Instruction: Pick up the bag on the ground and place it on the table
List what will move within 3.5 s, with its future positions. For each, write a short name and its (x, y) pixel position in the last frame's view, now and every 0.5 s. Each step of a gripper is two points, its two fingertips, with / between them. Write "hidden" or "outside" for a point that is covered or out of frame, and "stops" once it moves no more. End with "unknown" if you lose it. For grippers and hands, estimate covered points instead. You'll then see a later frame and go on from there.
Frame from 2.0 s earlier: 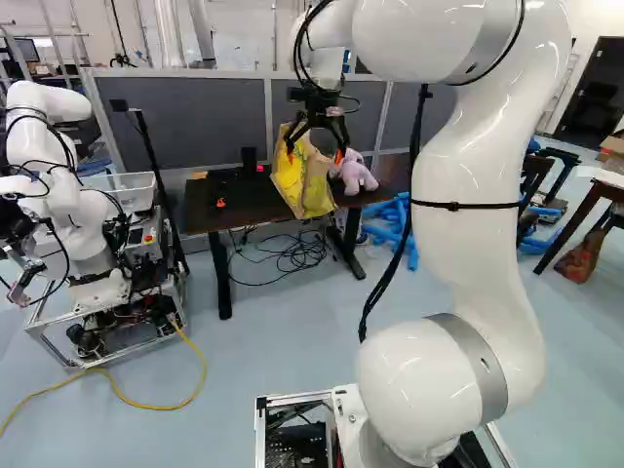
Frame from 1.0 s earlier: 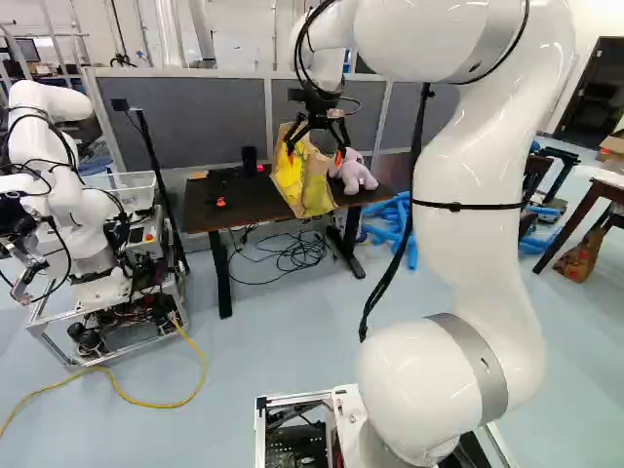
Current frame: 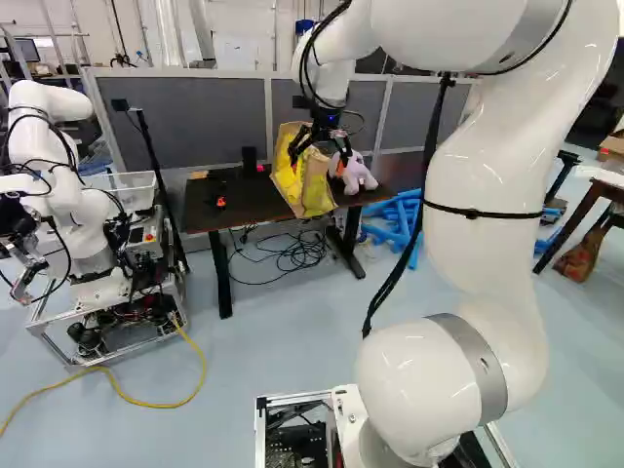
robot's right gripper: (297, 175)/(336, 176) (300, 181)/(338, 181) (304, 187)/(342, 187) (309, 193)/(347, 192) (313, 198)/(352, 197) (317, 203)/(357, 202) (320, 206)/(361, 205) (322, 209)/(364, 207)

